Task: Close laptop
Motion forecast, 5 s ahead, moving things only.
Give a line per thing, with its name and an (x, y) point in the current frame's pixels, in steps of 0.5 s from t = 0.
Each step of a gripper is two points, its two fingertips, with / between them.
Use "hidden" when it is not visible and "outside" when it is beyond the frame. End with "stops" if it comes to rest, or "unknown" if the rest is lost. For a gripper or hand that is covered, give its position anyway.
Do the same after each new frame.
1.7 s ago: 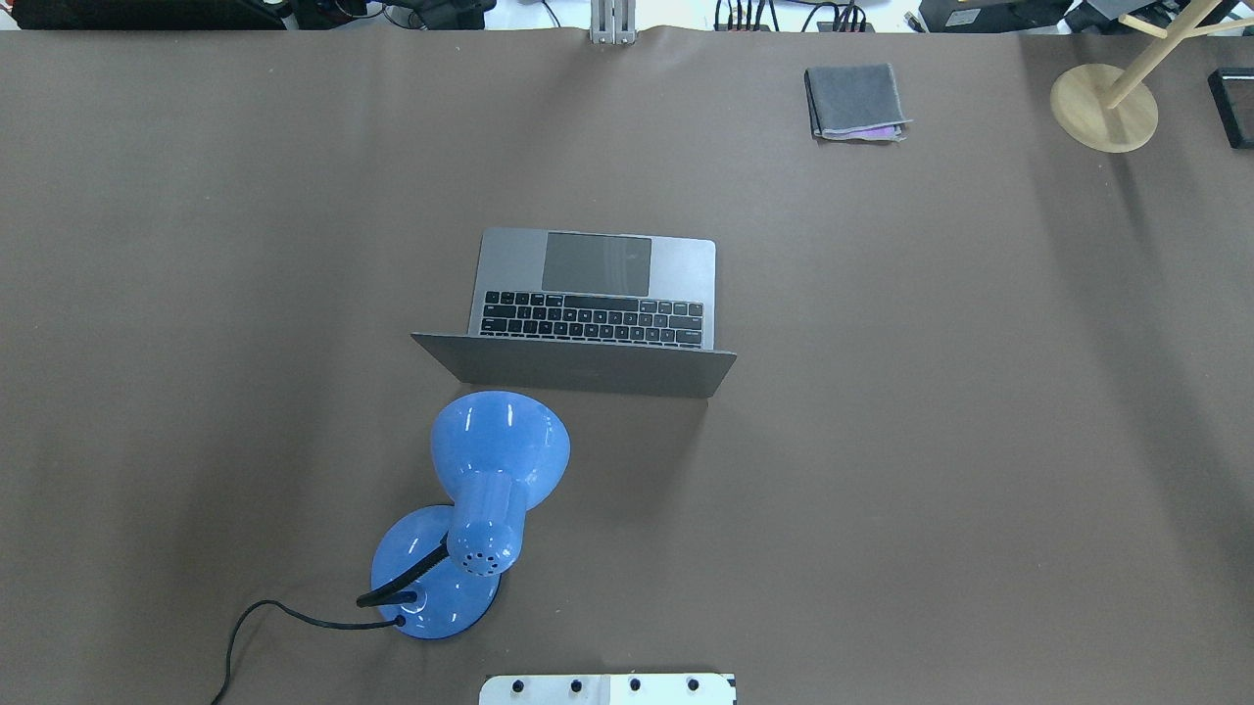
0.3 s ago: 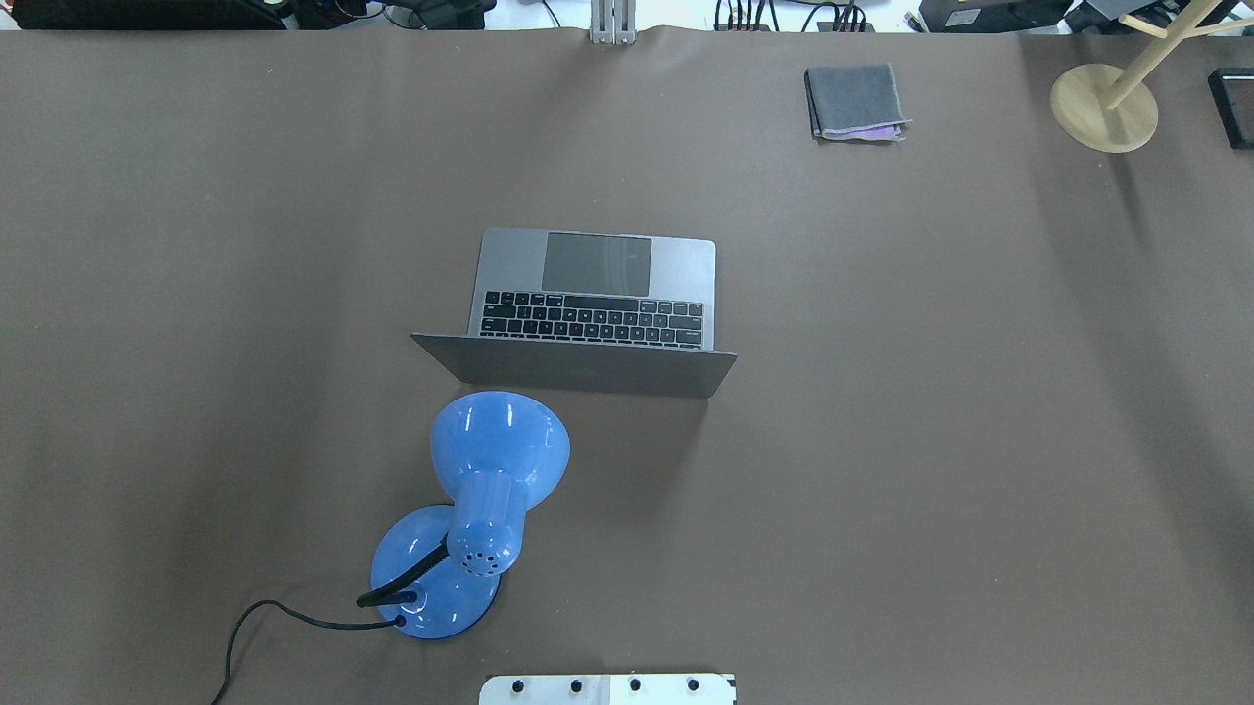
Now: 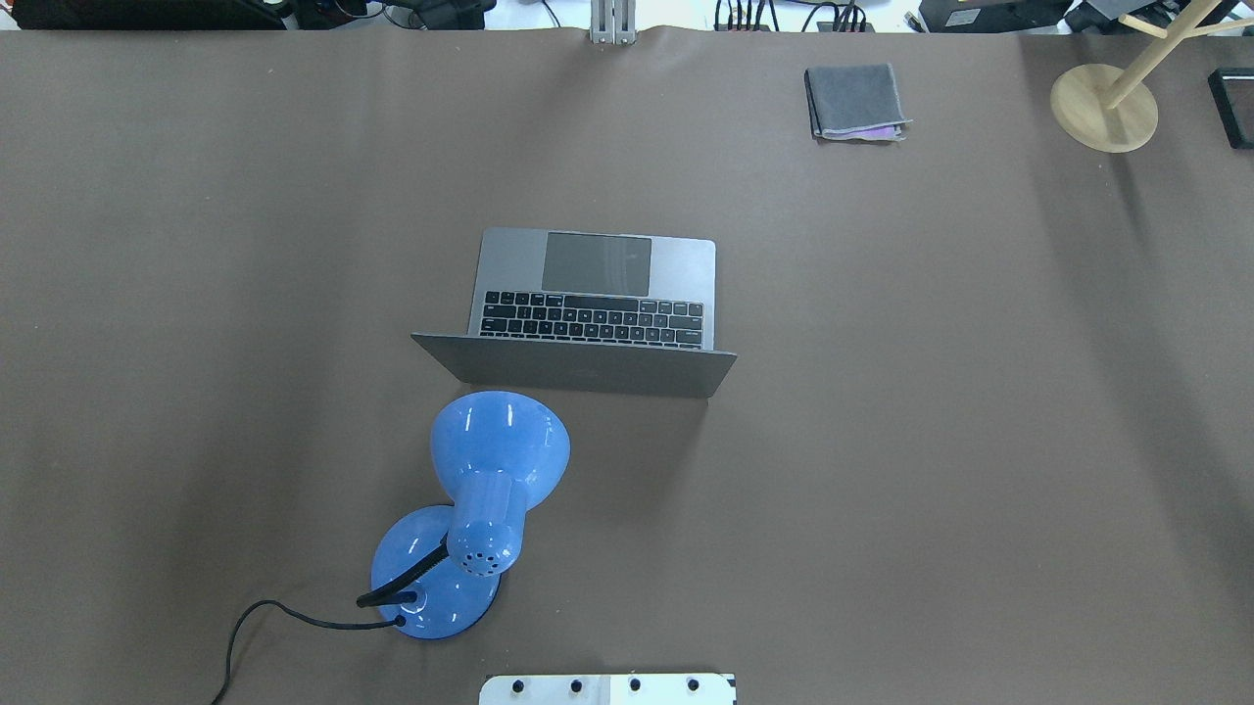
robot's left gripper: outside outside outside (7, 176)/(88, 157) (198, 245)/(258, 222) (304, 310)/(312, 308) (350, 386)/(350, 386) (381, 413)/(381, 413) (420, 416)/(420, 416) (444, 418)/(444, 418) (477, 405)/(477, 405)
robot's right gripper: outside outside outside (1168, 180)/(1252, 186) (990, 226)/(1064, 241) (915, 317)/(938, 320) (859, 400)/(859, 400) (813, 440)/(813, 440) (739, 460)/(739, 460) (705, 429)/(705, 429) (682, 407)/(682, 407)

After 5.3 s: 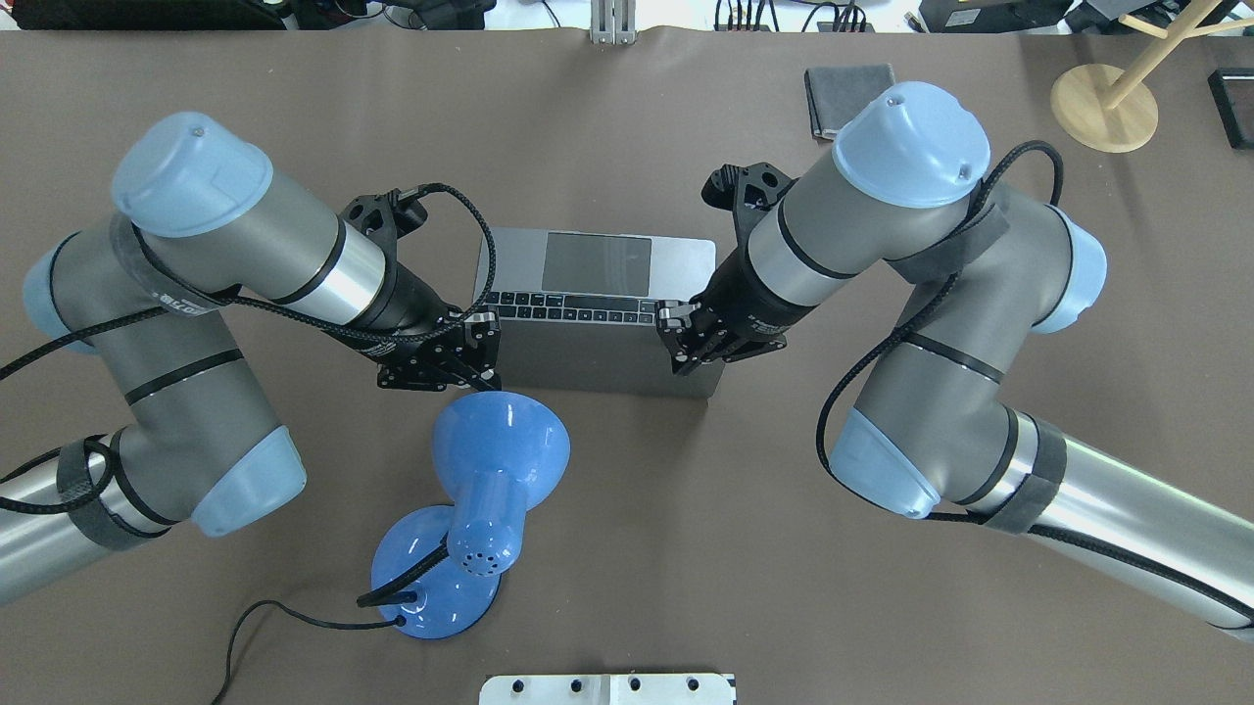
robot's left gripper: (495, 387)/(495, 387) (495, 336)/(495, 336) (513, 285)/(513, 285) (521, 262)/(521, 262) (522, 254)/(522, 254) (515, 256)/(515, 256) (523, 250)/(523, 250) (530, 244)/(530, 244) (529, 236)/(529, 236) (461, 215)/(498, 194) (226, 155)/(307, 141)
robot's right gripper: (678, 370)/(678, 370) (680, 322)/(680, 322) (672, 288)/(672, 288) (665, 274)/(665, 274) (659, 262)/(659, 262) (652, 256)/(652, 256) (652, 262)/(652, 262) (654, 276)/(654, 276) (636, 245)/(636, 245) (644, 166)/(661, 173) (806, 98)/(877, 114)

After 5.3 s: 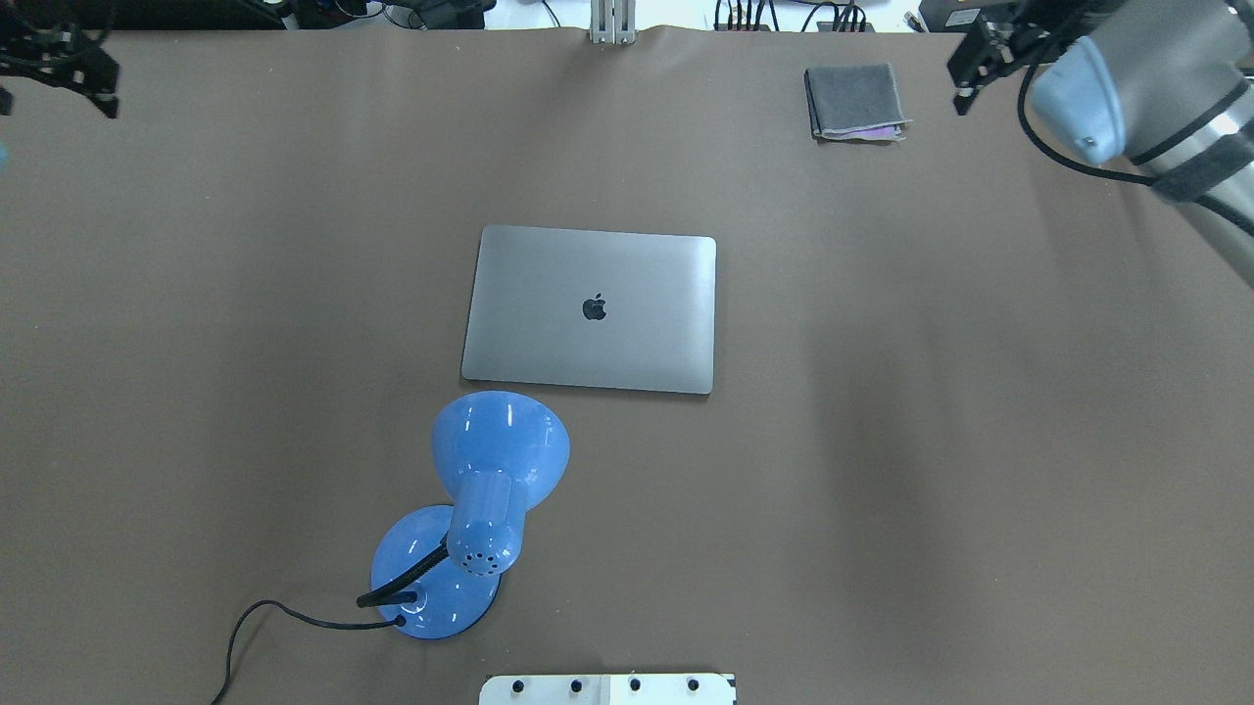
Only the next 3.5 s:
robot's left gripper: (18, 108)/(115, 111) outside outside outside stops
robot's right gripper: (955, 109)/(1034, 102) (1223, 144)/outside outside outside outside outside outside outside

